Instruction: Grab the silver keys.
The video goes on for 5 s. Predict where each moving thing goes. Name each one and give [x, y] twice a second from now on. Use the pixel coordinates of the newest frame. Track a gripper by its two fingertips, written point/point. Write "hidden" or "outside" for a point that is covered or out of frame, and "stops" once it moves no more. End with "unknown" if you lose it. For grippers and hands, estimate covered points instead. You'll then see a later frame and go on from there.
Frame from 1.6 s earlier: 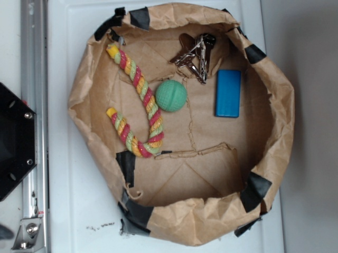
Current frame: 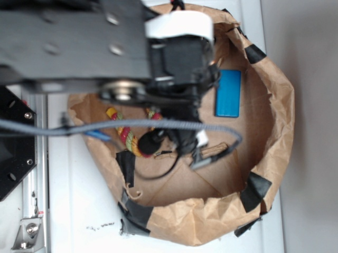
robot's right gripper: [168, 88]/[189, 143] [171, 80]/[193, 133] [168, 72]/[190, 120] [177, 60]/[199, 102] [183, 70]/[208, 111] [181, 80]/[205, 120] [193, 67]/[219, 105] [197, 62]/[223, 99] [195, 60]/[218, 98] [199, 55]/[220, 92] [203, 65]/[215, 85]

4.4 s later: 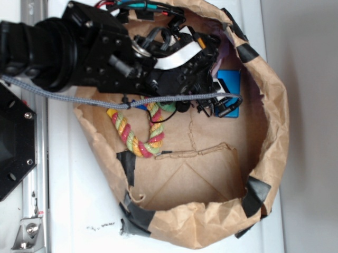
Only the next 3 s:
green ball: [171, 96] [171, 97] [170, 97] [178, 102] [191, 112] [204, 122] [212, 128]
robot's right gripper: [200, 56]/[220, 94] [203, 63]/[216, 87] [204, 68]/[210, 80] [204, 71]/[209, 81] [186, 73]/[192, 85] [152, 70]/[158, 85] [169, 97]/[174, 112]

